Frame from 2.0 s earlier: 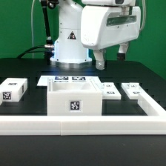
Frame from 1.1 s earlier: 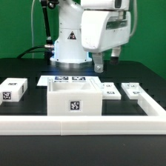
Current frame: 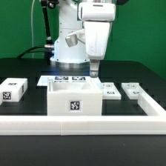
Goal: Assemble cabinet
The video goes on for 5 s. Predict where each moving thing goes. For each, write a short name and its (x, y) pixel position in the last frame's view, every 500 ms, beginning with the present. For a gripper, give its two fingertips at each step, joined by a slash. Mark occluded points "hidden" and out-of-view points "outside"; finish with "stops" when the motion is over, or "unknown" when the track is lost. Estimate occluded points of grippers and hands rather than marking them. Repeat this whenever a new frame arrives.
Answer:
white cabinet body: (74, 97) (74, 97) (74, 97) (74, 97) (74, 97) (74, 97) (75, 96) (73, 95) (72, 99) (96, 99) (99, 99)
gripper: (94, 76)/(93, 70) (90, 78)/(87, 71) (86, 79)/(81, 72) (85, 82)/(80, 74) (83, 90)/(79, 81) (82, 91)/(78, 82) (80, 87)/(80, 86) (80, 87)/(80, 86) (81, 90)/(81, 90) (106, 91)/(106, 91) (107, 92)/(107, 91)

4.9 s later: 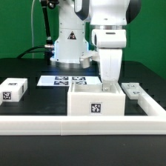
white cabinet body: (95, 99) (111, 101) (124, 103) stops
gripper: (106, 92)/(106, 91) (120, 94)/(120, 93) (130, 95)/(130, 95) (132, 98)/(128, 93) (133, 100)/(126, 91) (134, 92)/(127, 84) (142, 70)/(136, 65) (141, 72)/(136, 67) (141, 82)/(136, 77) (138, 89)/(133, 82) (136, 90)/(133, 86)

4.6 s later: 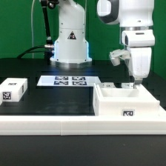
white cabinet door: (133, 91) (134, 91) (134, 91) (131, 86) (128, 82) (126, 79) (126, 79) (125, 79) (125, 80) stops
gripper: (138, 90)/(133, 82) (136, 90)/(133, 86) (135, 88)/(134, 88) (135, 84)/(134, 83) (127, 75)/(127, 75) (126, 76)/(125, 76) (126, 76)/(126, 75) (125, 76)/(125, 75) (125, 76)/(124, 75) (125, 77)/(124, 76) (124, 77)/(123, 76)

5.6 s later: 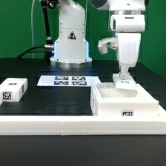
white cabinet body: (122, 105) (122, 104) (122, 104) (123, 104) (123, 104) (125, 105) stops
white cabinet door: (124, 81) (125, 82) (126, 84) (129, 87) (132, 90) (136, 94) stops
gripper: (124, 78)/(123, 77) (124, 78)/(123, 78) (126, 80)/(125, 80) (128, 83)/(127, 82) (131, 86)/(130, 86) (134, 90)/(133, 90) (134, 91)/(134, 90) (137, 94)/(131, 87) (138, 94)/(130, 85) (132, 72)/(126, 66) (126, 68)/(121, 62)

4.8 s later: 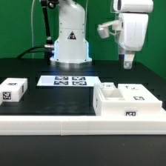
white cabinet door: (109, 91) (109, 91) (109, 91) (109, 91) (109, 91) (109, 91) (109, 91) (109, 91) (108, 84) (105, 77) (104, 78)
gripper: (127, 67)/(121, 61) (126, 68)/(121, 62) (116, 76)/(112, 69) (113, 85)/(110, 76) (113, 90)/(110, 81) (111, 90)/(109, 83) (109, 88)/(109, 87) (109, 88)/(109, 87) (110, 79)/(109, 78) (106, 69)/(106, 68) (105, 73)/(105, 72)

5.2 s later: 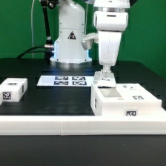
white cabinet door: (105, 79) (105, 79) (105, 80) (105, 81) (105, 81) (105, 81) (106, 81) (106, 82) (107, 82) (108, 84) (109, 86)
gripper: (106, 74)/(106, 73) (107, 75)/(107, 74) (107, 75)/(107, 75) (107, 76)/(107, 75) (106, 76)/(106, 75) (107, 77)/(107, 76) (107, 76)/(107, 76) (106, 76)/(106, 75) (107, 77)/(107, 76) (108, 80)/(108, 79) (109, 80)/(108, 79)

